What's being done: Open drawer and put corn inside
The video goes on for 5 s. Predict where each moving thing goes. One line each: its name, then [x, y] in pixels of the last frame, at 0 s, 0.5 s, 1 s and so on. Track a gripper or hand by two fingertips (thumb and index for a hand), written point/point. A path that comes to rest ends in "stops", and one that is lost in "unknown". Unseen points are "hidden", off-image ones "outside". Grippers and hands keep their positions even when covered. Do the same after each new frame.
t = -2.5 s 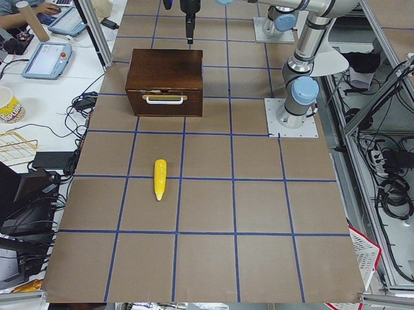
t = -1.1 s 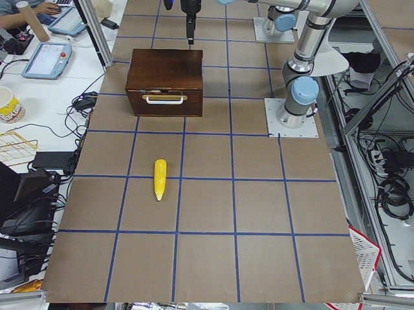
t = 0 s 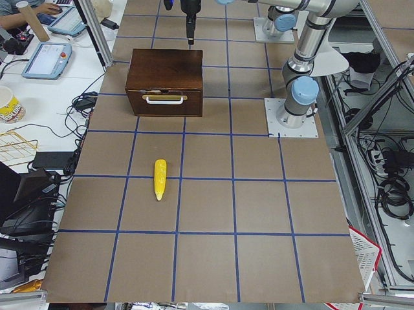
robot's left gripper: [191, 45]/[193, 32] [188, 50]/[189, 37] [179, 67]/[179, 51] [171, 91]/[173, 74] [163, 105]/[165, 87] [161, 114]/[164, 96] [162, 116]/[164, 99] [163, 117]/[165, 100] [165, 118]/[166, 101] stops

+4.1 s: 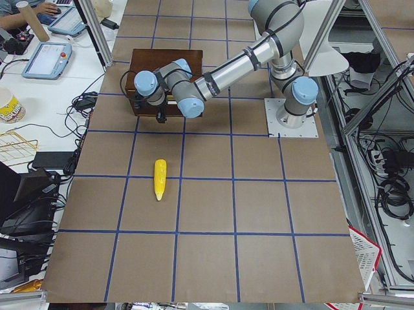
wooden drawer with white handle: [165, 90] [165, 90] [165, 90] [165, 90] [165, 93] [165, 96] [165, 99] [164, 101] [164, 104] [164, 107] [164, 110]
person's hand: [56, 13]/[61, 10] [55, 13]/[60, 10] [55, 12]/[60, 9] [54, 12]/[59, 9] [51, 10]/[56, 6] [47, 8]/[53, 3] [45, 6]/[51, 1] outside outside outside outside
robot's left gripper: [165, 119]/[167, 101] [166, 120]/[167, 102] [166, 120]/[167, 103] [164, 121]/[165, 104] [164, 123]/[165, 106] [164, 127]/[165, 109] [165, 131]/[164, 114] [166, 138]/[165, 120] [166, 141]/[165, 123] stops

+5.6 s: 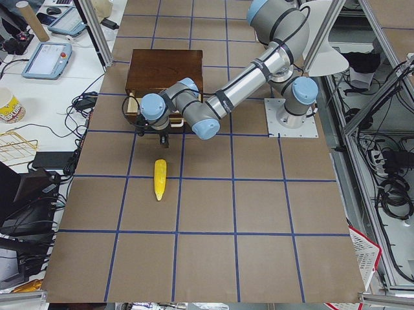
yellow corn cob: [160, 179] [160, 179] [160, 179] [160, 179] [160, 179] [160, 179] [160, 179] [159, 179] [159, 179] [159, 177] [159, 166]
robot's left gripper: [167, 143]/[166, 125] [163, 140]/[163, 121] [161, 153]/[170, 136] [157, 163]/[173, 150] [148, 170]/[167, 164] [148, 171]/[167, 168] [151, 172]/[170, 169] [151, 174]/[169, 171] [154, 173]/[163, 172] [155, 170]/[161, 169] [153, 158]/[159, 155]

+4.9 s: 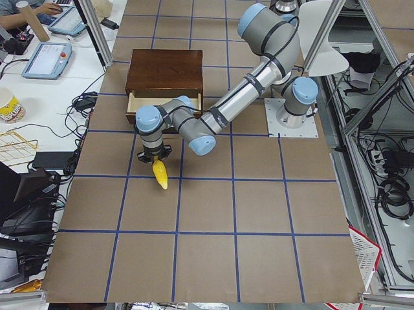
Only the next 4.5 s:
yellow corn cob: [159, 170] [159, 147] [159, 124] [160, 109] [161, 103] [161, 100] [160, 105] [160, 109] stops
robot's left gripper: [153, 161]/[160, 158] [150, 141]/[155, 138] [150, 119]/[153, 115] [151, 106]/[153, 101] [153, 102]/[154, 97] [156, 105]/[156, 100] [156, 107]/[157, 94] [156, 96]/[158, 81] [168, 67]/[170, 53] [188, 49]/[189, 36]

